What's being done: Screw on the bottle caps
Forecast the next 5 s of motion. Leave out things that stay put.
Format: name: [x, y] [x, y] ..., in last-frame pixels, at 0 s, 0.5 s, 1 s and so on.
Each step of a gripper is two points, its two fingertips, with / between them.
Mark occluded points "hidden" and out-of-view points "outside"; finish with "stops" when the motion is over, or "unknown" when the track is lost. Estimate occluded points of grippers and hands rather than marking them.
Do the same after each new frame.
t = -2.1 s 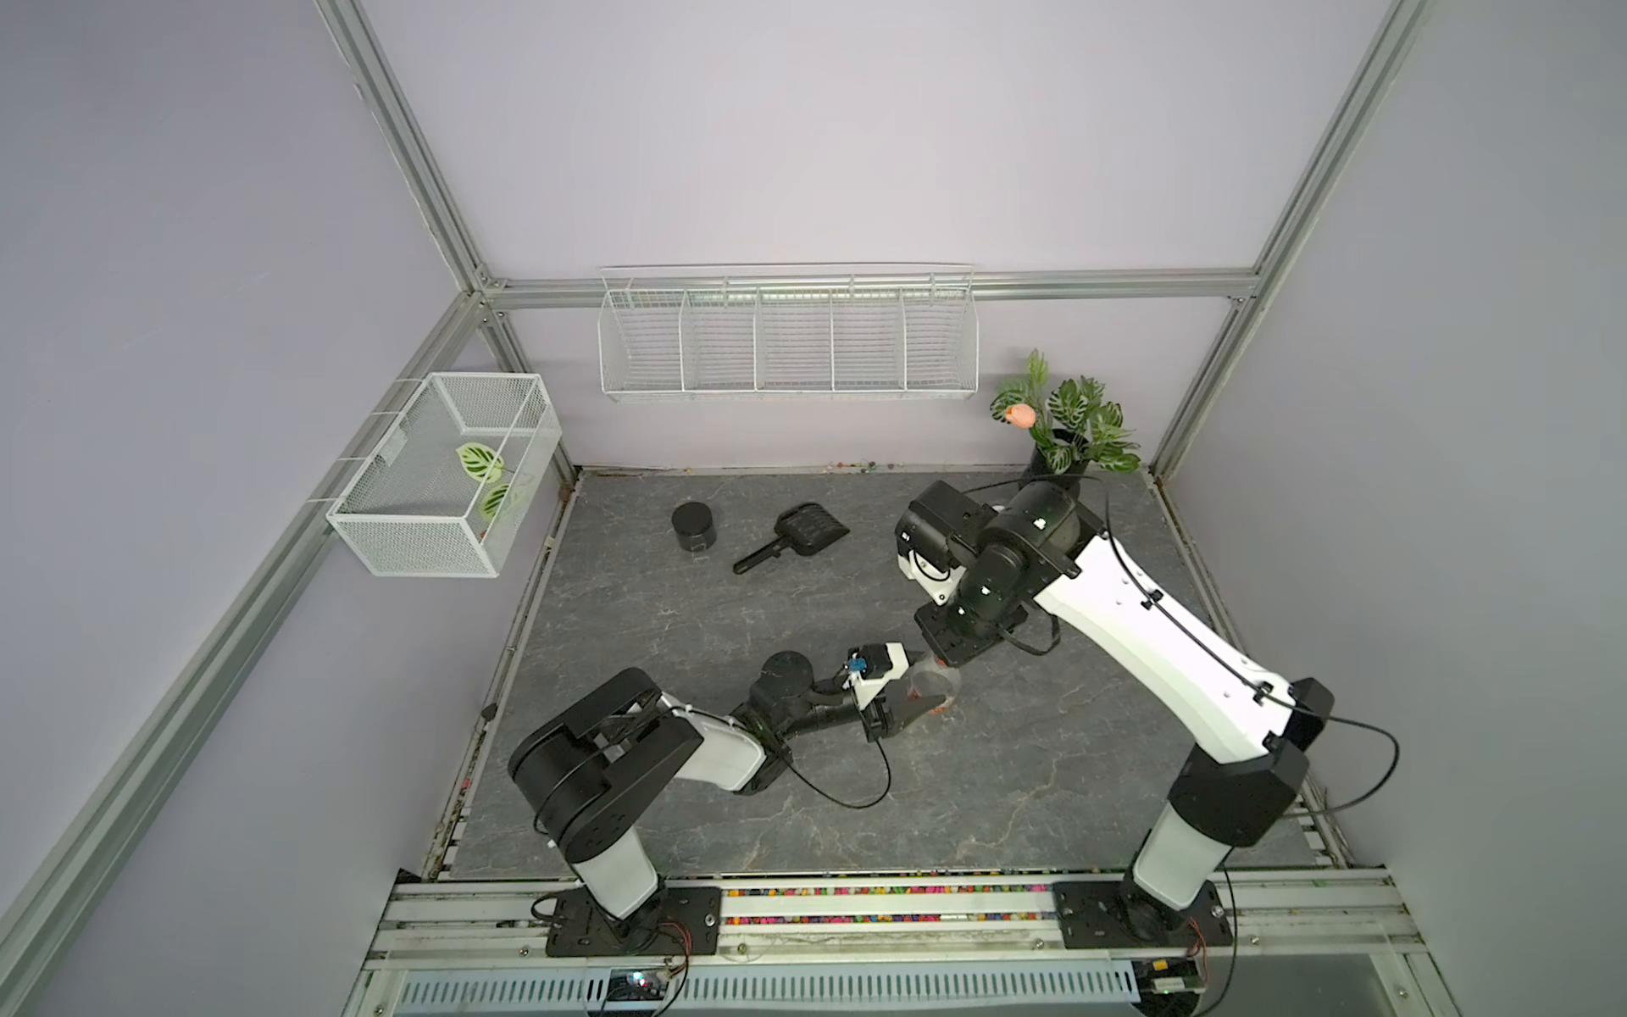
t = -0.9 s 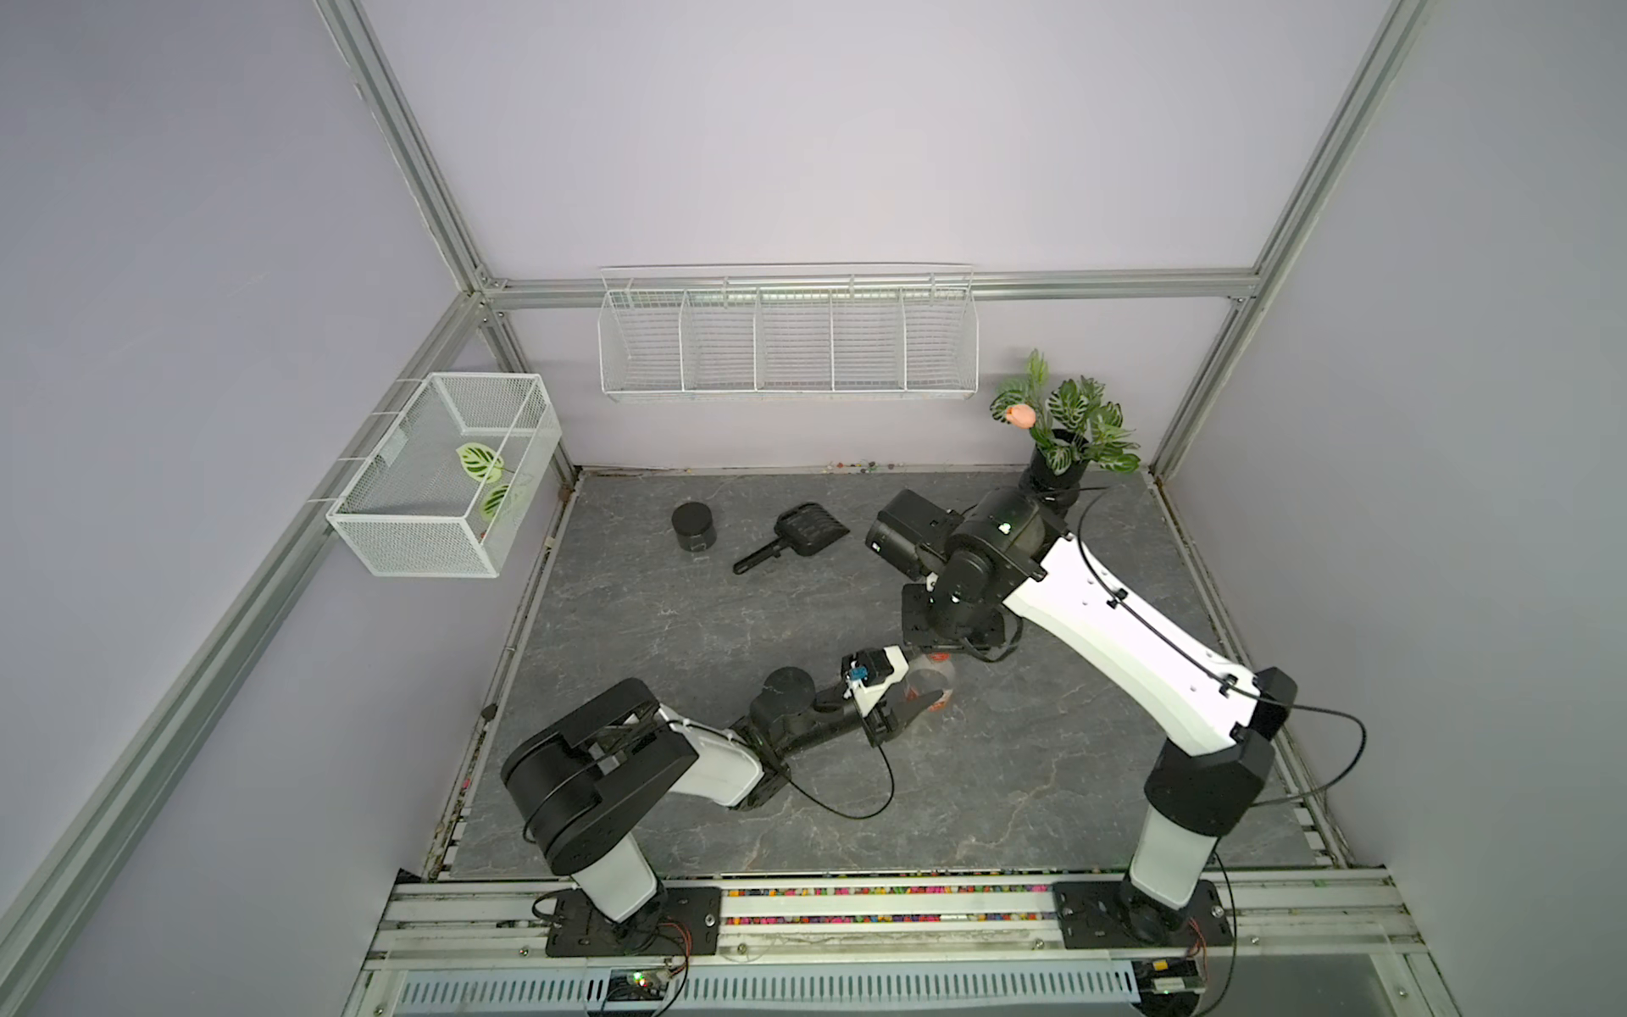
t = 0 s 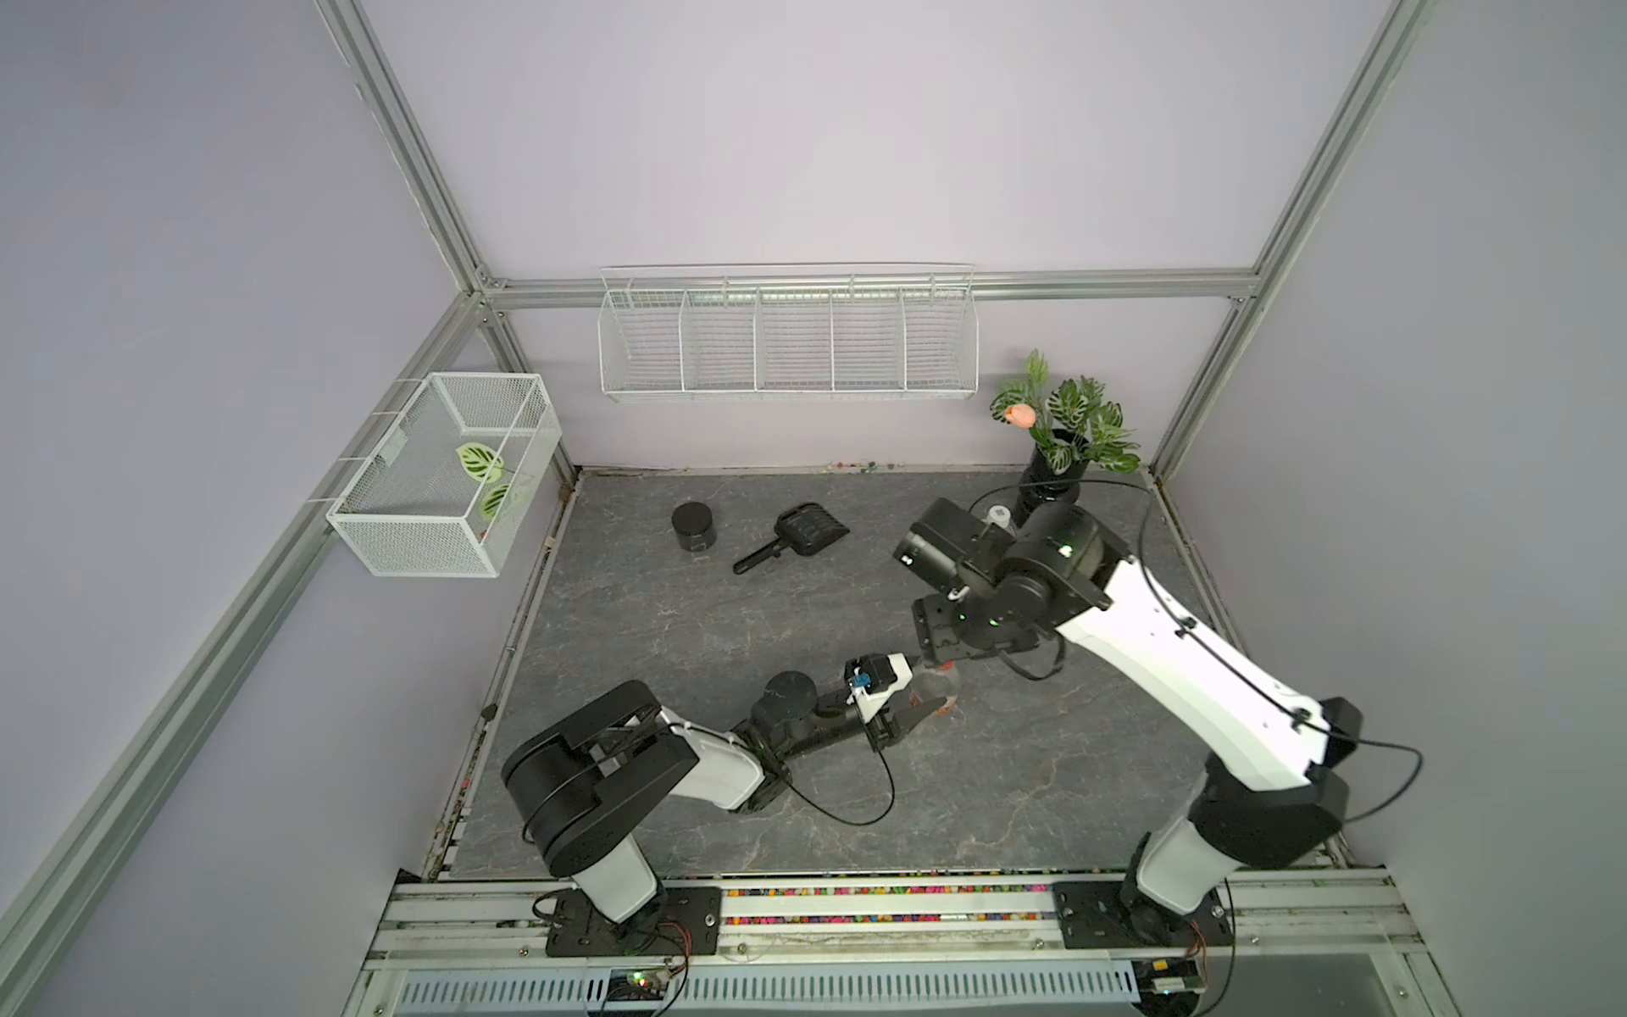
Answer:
robot's right gripper: [929, 642]/[987, 632] [952, 631]/[973, 626] [934, 625]/[943, 622] [939, 631]/[947, 629] [945, 634]/[952, 632] [954, 640]/[962, 637] [953, 652]/[966, 647] [939, 632]/[952, 627] [939, 631]/[949, 627] [948, 637]/[956, 634] [936, 668]/[945, 664]

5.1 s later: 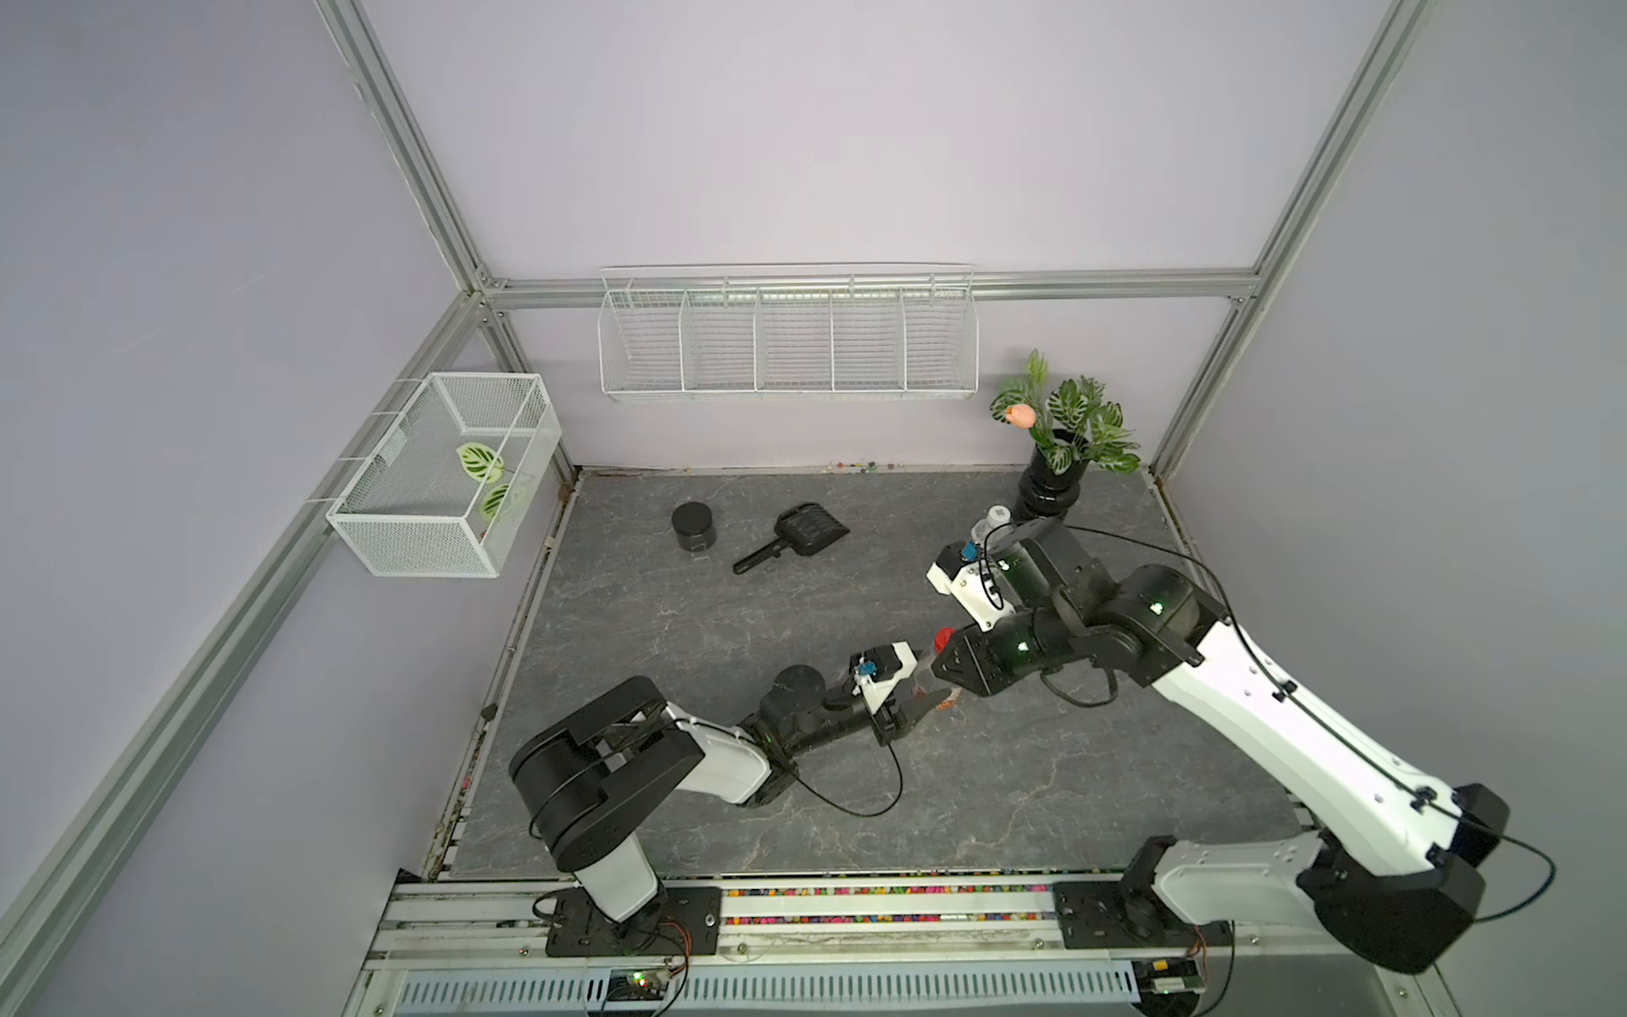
robot's right gripper: [934, 671]/[945, 666] [951, 644]/[981, 616] [946, 647]/[966, 618] [944, 646]/[960, 623] [946, 647]/[955, 633] [944, 646]/[962, 638] [927, 647]/[975, 646] [964, 645]/[995, 617] [964, 670]/[972, 631] [962, 670]/[965, 644] [965, 668]/[968, 648]

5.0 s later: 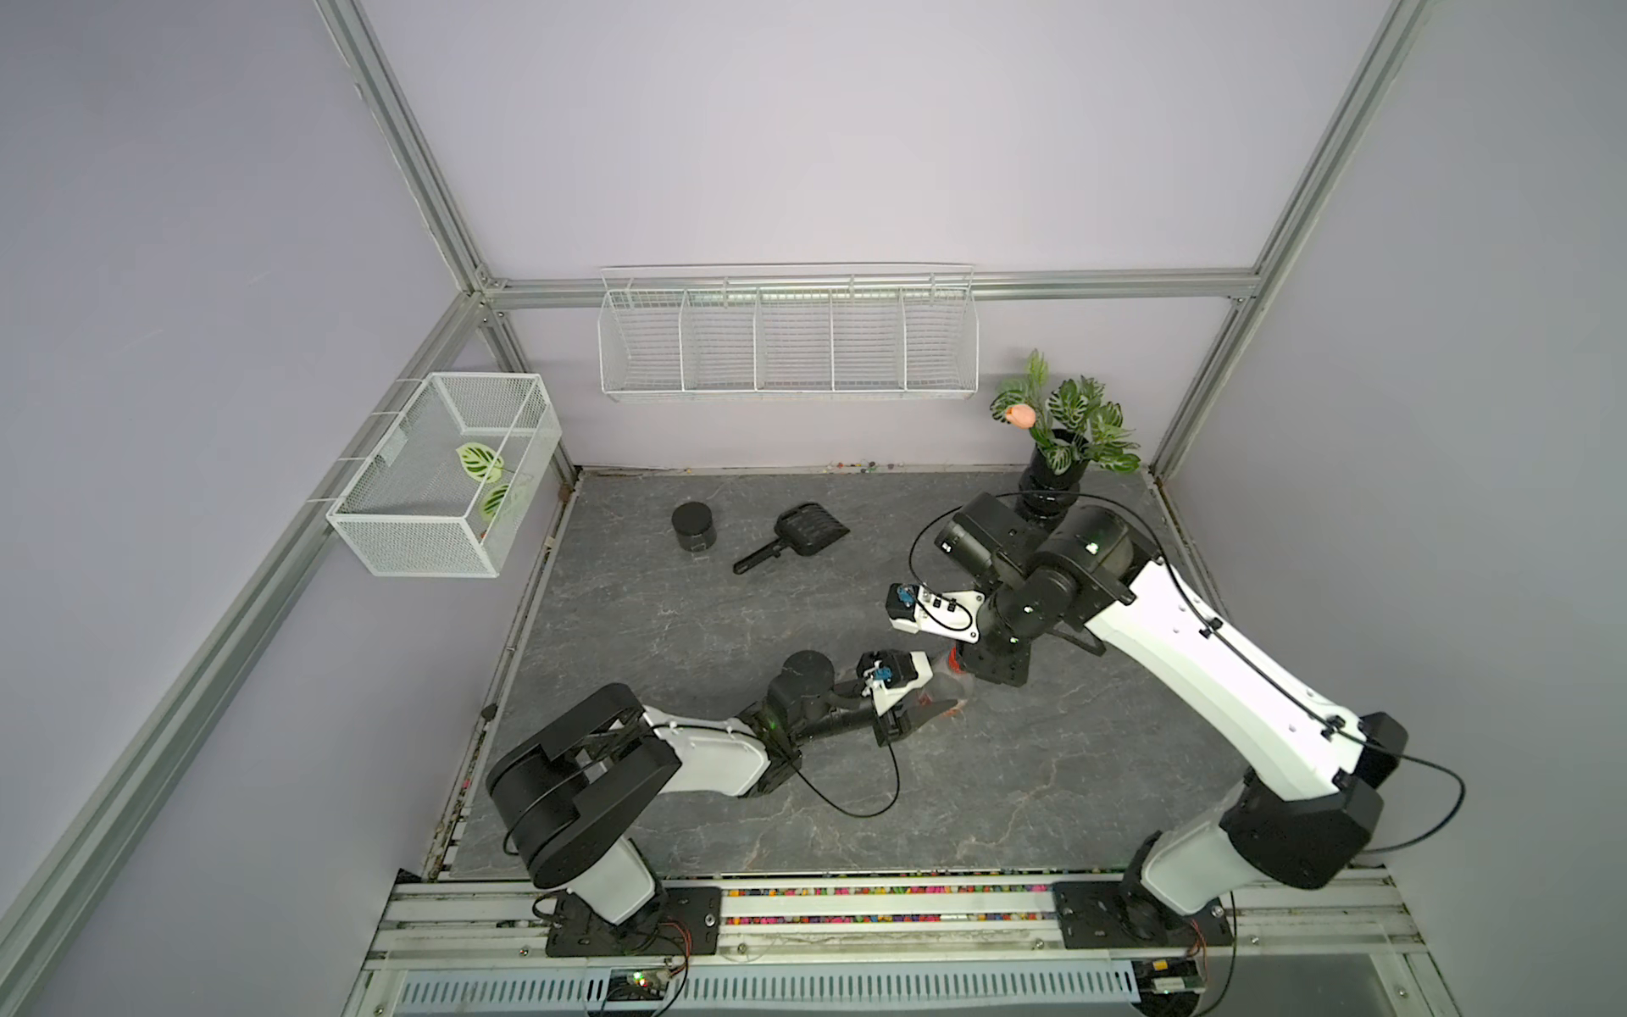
robot's right gripper: [965, 667]/[968, 647] [971, 652]/[976, 651] [967, 650]/[1000, 645] [966, 676]/[987, 635] [957, 682]/[960, 647] [959, 673]/[960, 652] [943, 660]/[958, 646] [922, 653]/[965, 652] [962, 661]/[987, 635] [951, 673]/[952, 635] [958, 678]/[955, 648]

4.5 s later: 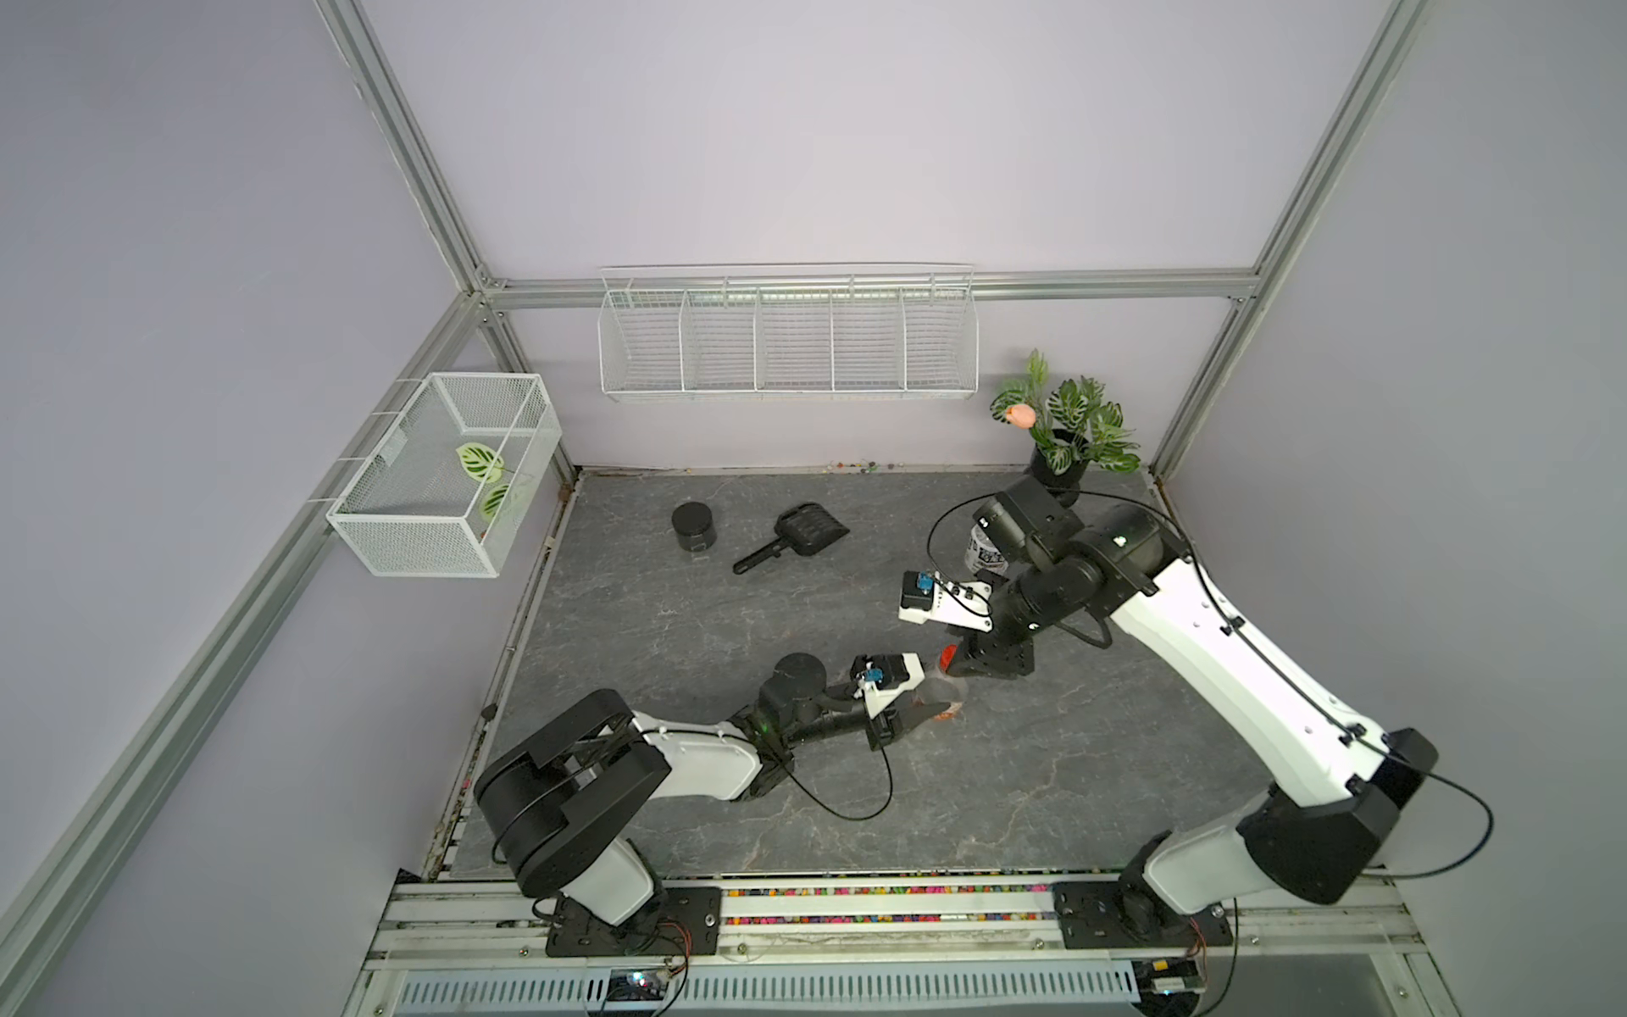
robot's right gripper: [951, 673]/[952, 635] [958, 678]/[955, 648] [953, 671]/[956, 650] [937, 649]/[959, 649] [936, 688]/[975, 666] [959, 659]/[970, 617] [946, 669]/[945, 640] [941, 662]/[946, 643] [937, 648]/[959, 648] [919, 666]/[986, 629] [973, 678]/[986, 622]

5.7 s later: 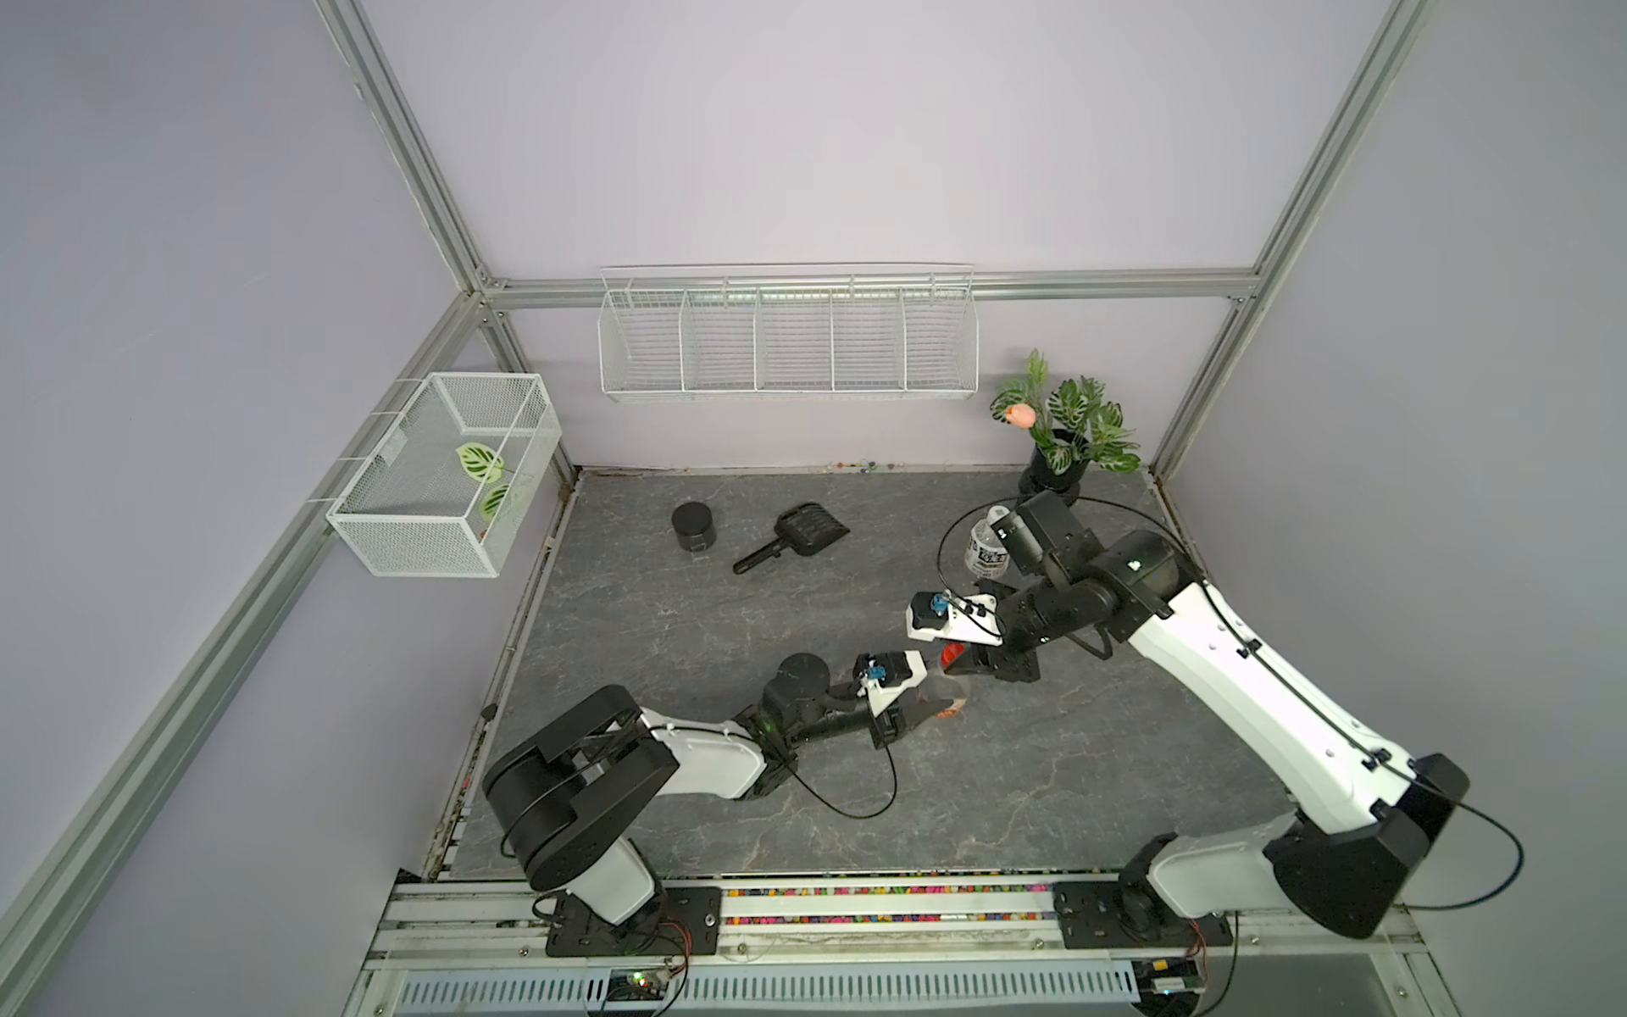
robot's right gripper: [949, 672]/[945, 645] [941, 656]/[950, 636] [938, 636]/[973, 639] [966, 657]/[1005, 617] [955, 669]/[956, 623] [953, 666]/[951, 643] [959, 672]/[957, 646] [941, 644]/[955, 629] [935, 628]/[984, 633] [956, 643]/[993, 607] [952, 660]/[958, 619]

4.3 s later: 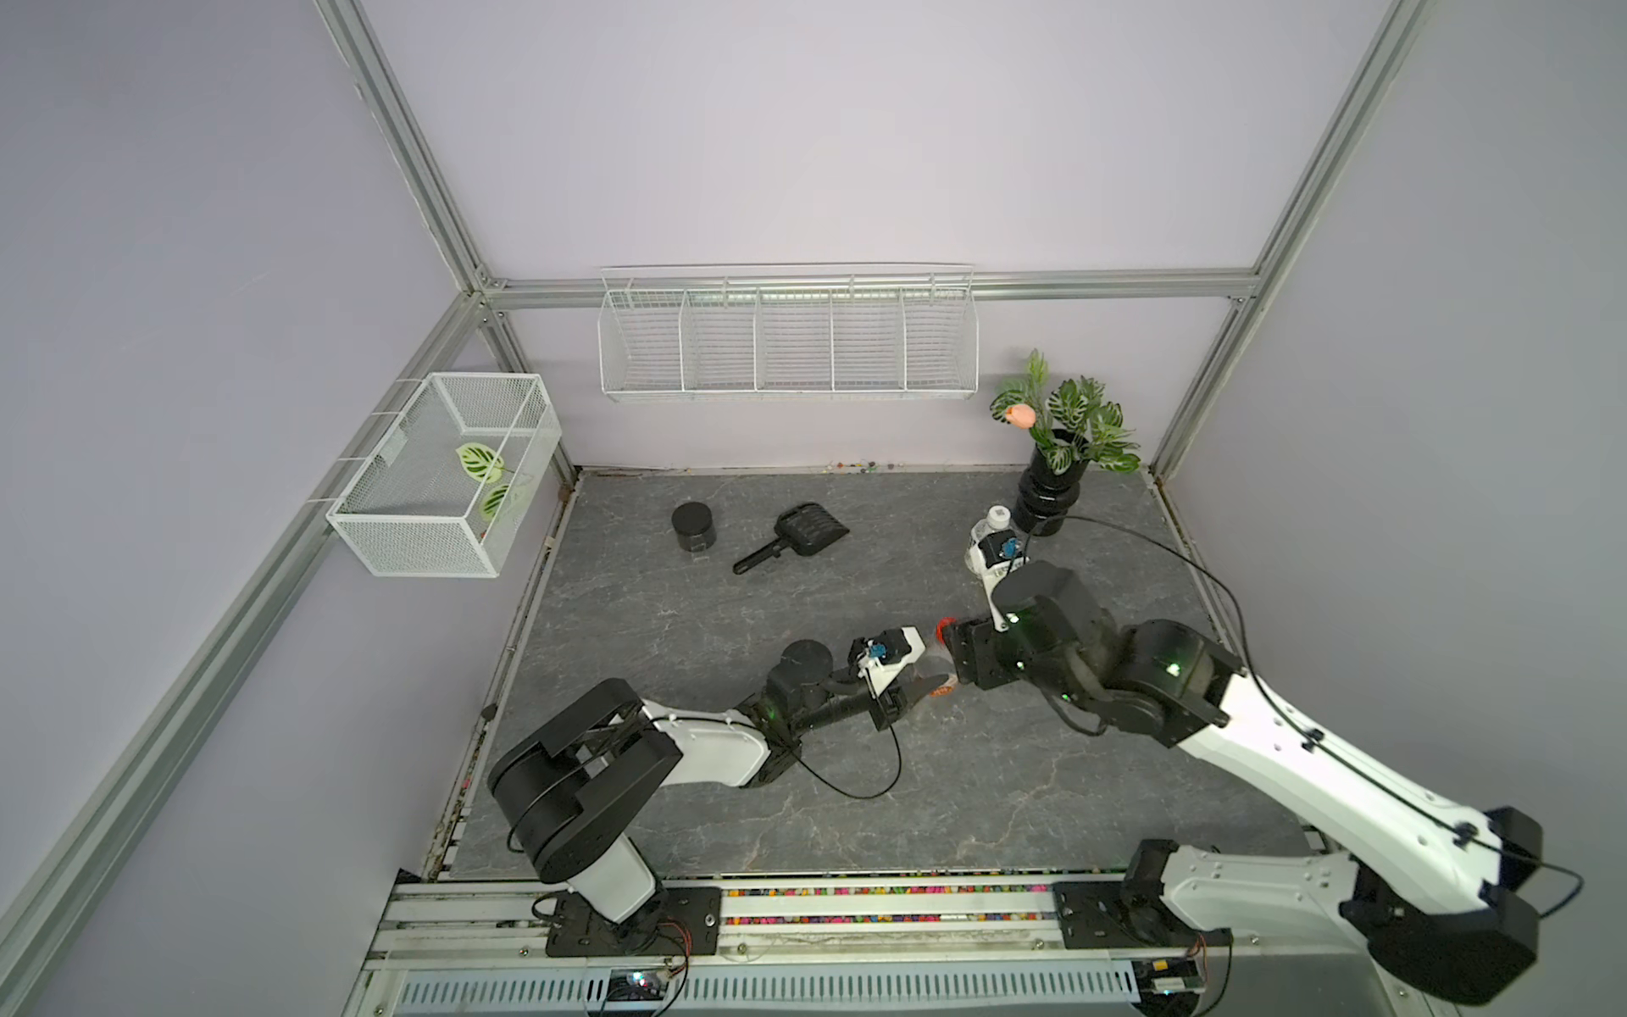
robot's right gripper: [942, 632]/[995, 618] [962, 650]/[977, 609] [949, 656]/[951, 624] [949, 656]/[951, 626] [953, 654]/[955, 634] [936, 639]/[955, 629] [940, 631]/[980, 628] [970, 646]/[991, 615] [954, 659]/[955, 624] stops

